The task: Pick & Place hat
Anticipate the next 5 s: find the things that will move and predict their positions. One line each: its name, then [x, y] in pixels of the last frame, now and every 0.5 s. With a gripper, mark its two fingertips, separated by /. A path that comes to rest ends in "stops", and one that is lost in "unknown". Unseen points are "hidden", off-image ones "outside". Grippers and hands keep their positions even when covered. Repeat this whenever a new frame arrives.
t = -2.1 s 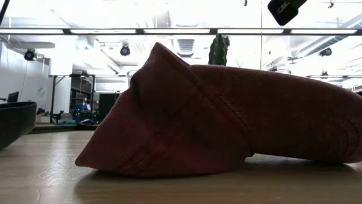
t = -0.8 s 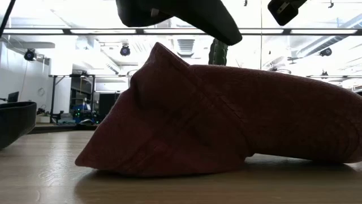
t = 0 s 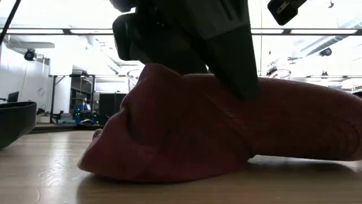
red cap: [218, 125] [218, 134] [208, 108] [166, 64] [116, 14] [139, 2] [167, 2] [192, 2] stops
robot's left gripper: [211, 103]/[244, 91] [203, 132]/[227, 134] [227, 119]/[228, 119] outside outside outside outside outside outside outside outside
robot's right gripper: outside outside outside outside outside [228, 4]/[228, 4] outside outside outside/[205, 0] outside outside

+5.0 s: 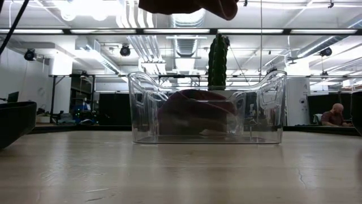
red cap: [189, 2] [191, 5] [195, 8] [210, 4] hidden hidden hidden [187, 48] [189, 71] [192, 81] [193, 90]
robot's left gripper: outside outside outside outside [92, 2]/outside [89, 19]/[101, 7] stops
robot's right gripper: outside outside [209, 1]/[209, 1] outside outside outside [195, 11]/[195, 11] [194, 45]/[194, 45] [197, 65]/[197, 66] [197, 72]/[197, 72] [200, 80]/[199, 81]

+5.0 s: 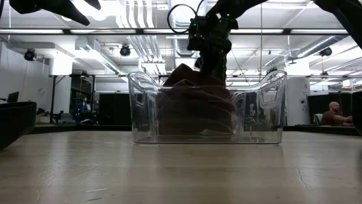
red cap: [193, 90] [193, 90] [193, 91] [193, 94] [193, 102] [194, 106] [195, 109] stops
robot's left gripper: [89, 21]/[101, 9] [89, 21]/[100, 9] [89, 21]/[100, 9] [90, 20]/[102, 7] [91, 19]/[102, 6] [92, 19]/[103, 6] [92, 19]/[103, 5] [93, 17]/[105, 3] stops
robot's right gripper: [200, 80]/[199, 81] [204, 80]/[202, 82] [209, 65]/[206, 66] [185, 67]/[184, 67] [184, 84]/[184, 84] [181, 94]/[181, 94] [186, 105]/[186, 105] [186, 110]/[186, 110] [190, 115]/[190, 115] [190, 119]/[190, 119] [195, 109]/[195, 109]

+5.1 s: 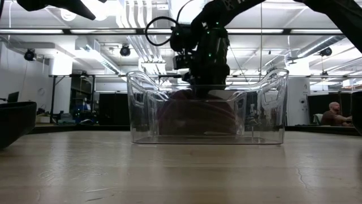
robot's left gripper: [95, 16]/[106, 1] [97, 13]/outside [97, 16]/[106, 2] [94, 26]/[104, 14] stops
robot's right gripper: [196, 106]/[195, 106] [199, 85]/[199, 85] [233, 29]/[233, 30] outside outside outside outside outside outside outside outside

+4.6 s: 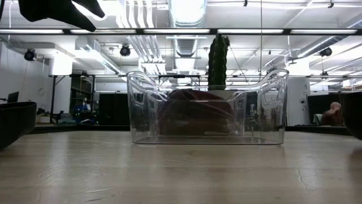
black cap: [355, 115] [358, 118] [357, 54] hidden hidden [222, 27] [204, 62] [202, 87] [203, 96] [204, 115] [204, 119]
robot's left gripper: [95, 27]/[104, 15] [95, 27]/[104, 15] [95, 27]/[104, 15] [95, 27]/[103, 15] [95, 27]/[103, 16] [90, 32]/[98, 21] [88, 32]/[96, 22] [88, 32]/[96, 22] [88, 32]/[96, 23] [88, 32]/[95, 23] [78, 39]/[84, 30]
robot's right gripper: outside outside outside outside outside [218, 21]/[218, 21] [210, 57]/[210, 57] [209, 74]/[209, 74] [209, 85]/[209, 85] [211, 84]/[208, 87] [214, 44]/[211, 50]

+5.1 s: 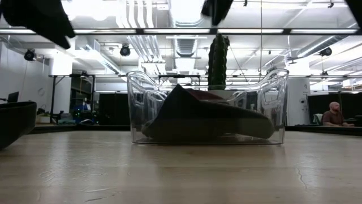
black cap: [12, 122] [12, 122] [12, 122] [12, 122] [16, 124] [33, 130] [43, 132] [47, 133] [46, 133] [47, 105] [46, 32]
robot's left gripper: [70, 44]/[76, 34] outside outside outside outside outside outside outside outside outside outside
robot's right gripper: [219, 24]/[216, 30] outside outside outside stops

